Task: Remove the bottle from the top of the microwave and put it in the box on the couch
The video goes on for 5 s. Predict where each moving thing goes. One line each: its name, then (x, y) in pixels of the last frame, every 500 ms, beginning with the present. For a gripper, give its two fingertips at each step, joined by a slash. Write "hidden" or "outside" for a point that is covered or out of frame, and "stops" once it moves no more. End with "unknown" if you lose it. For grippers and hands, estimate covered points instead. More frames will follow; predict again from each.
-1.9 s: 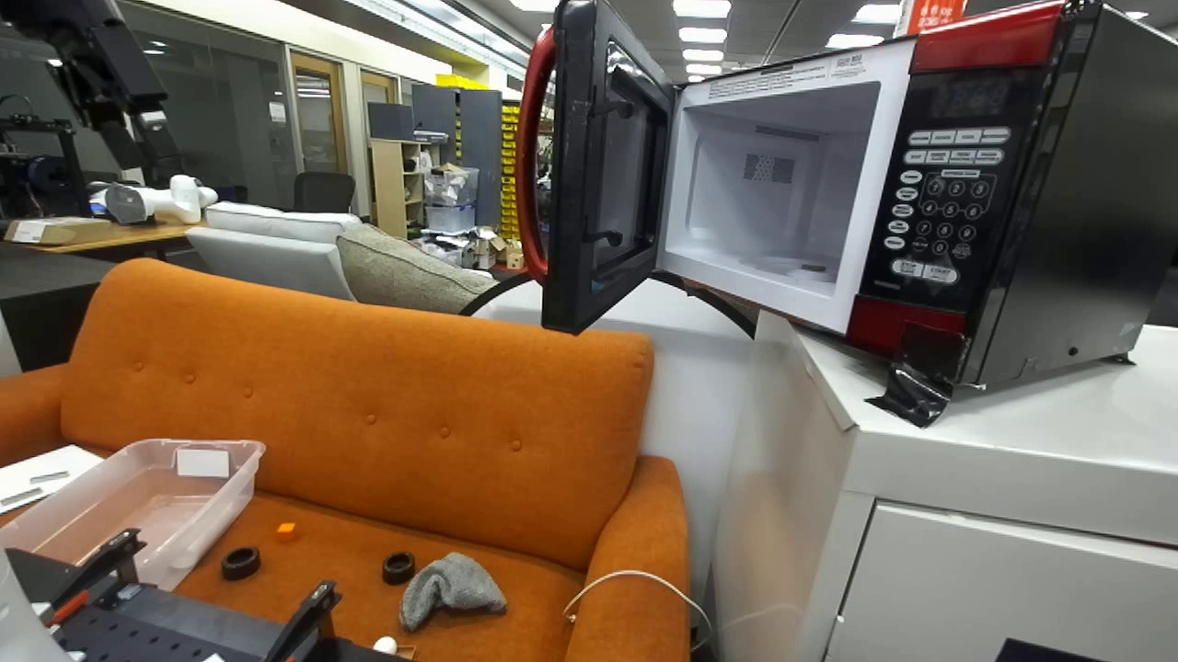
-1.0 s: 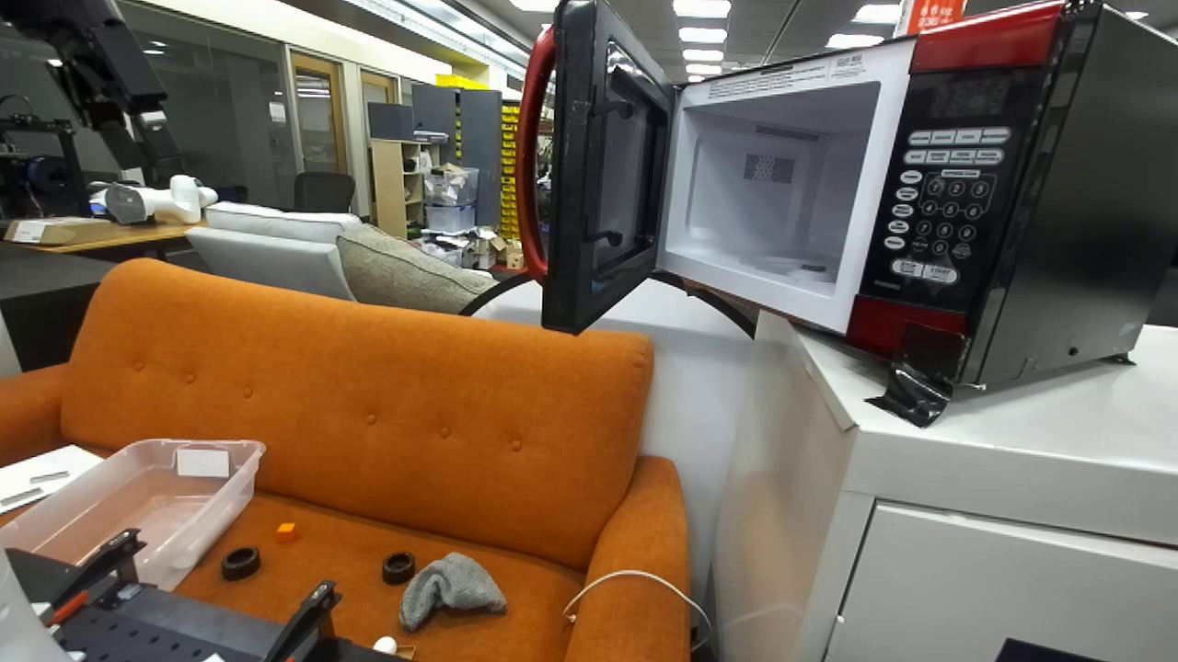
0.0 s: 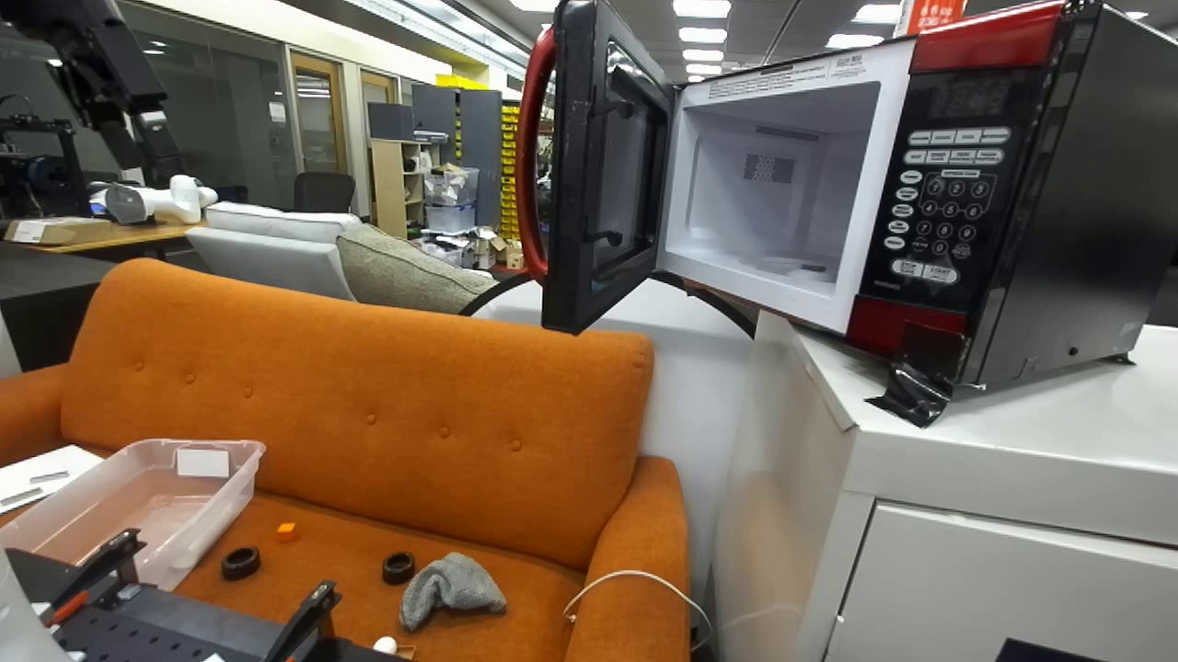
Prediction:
gripper: (167, 158)/(136, 167) (167, 158)/(136, 167) (167, 158)/(136, 167) (167, 158)/(136, 167) (167, 158)/(136, 167) (167, 158)/(136, 167) (176, 151)/(144, 162) (321, 76)/(293, 108) (361, 39)/(338, 83) (361, 39)/(338, 83) (368, 9)/(348, 55)

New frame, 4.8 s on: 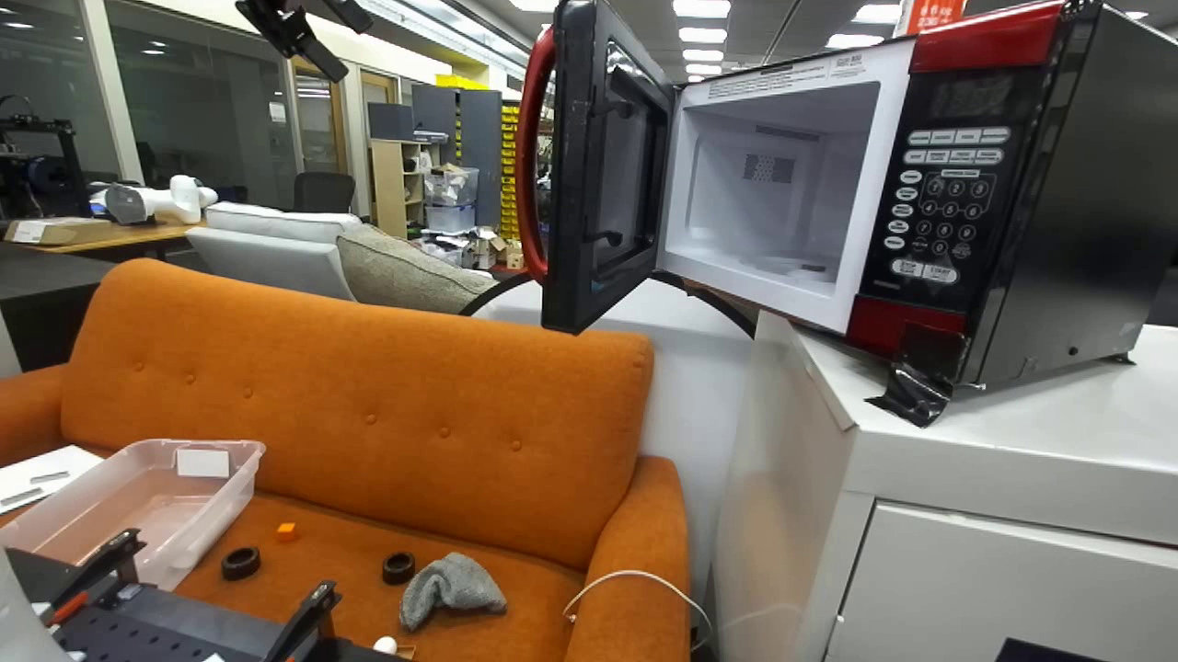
gripper: (362, 30)/(340, 74) outside/(374, 22) outside/(418, 10) outside/(418, 8) outside outside outside outside outside outside outside

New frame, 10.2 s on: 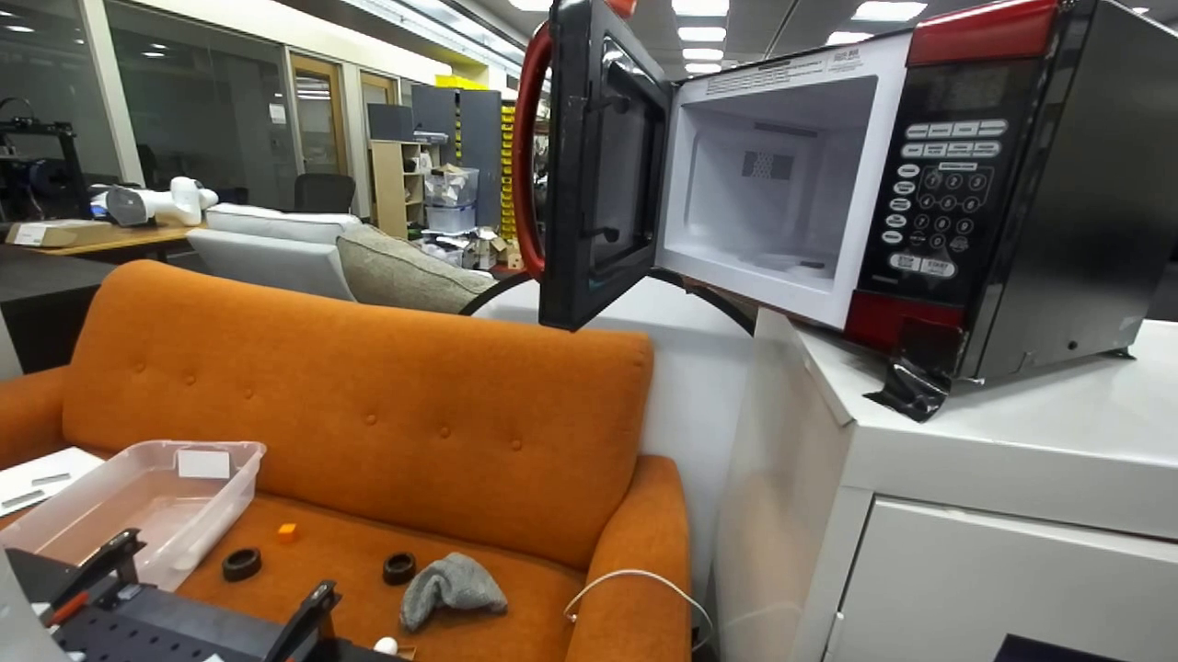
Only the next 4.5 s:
orange-red bottle with white cap: (622, 2) (526, 16) (497, 31) (456, 54) (329, 117) (278, 153) (259, 164) (191, 211) (145, 253) (142, 255)
gripper: outside outside (531, 5)/(525, 18) (487, 46)/(481, 55) (336, 133)/(329, 136) (302, 160)/(295, 161) (298, 165)/(291, 166) (205, 220)/(191, 216) (177, 259)/(159, 254) (175, 260)/(157, 255)

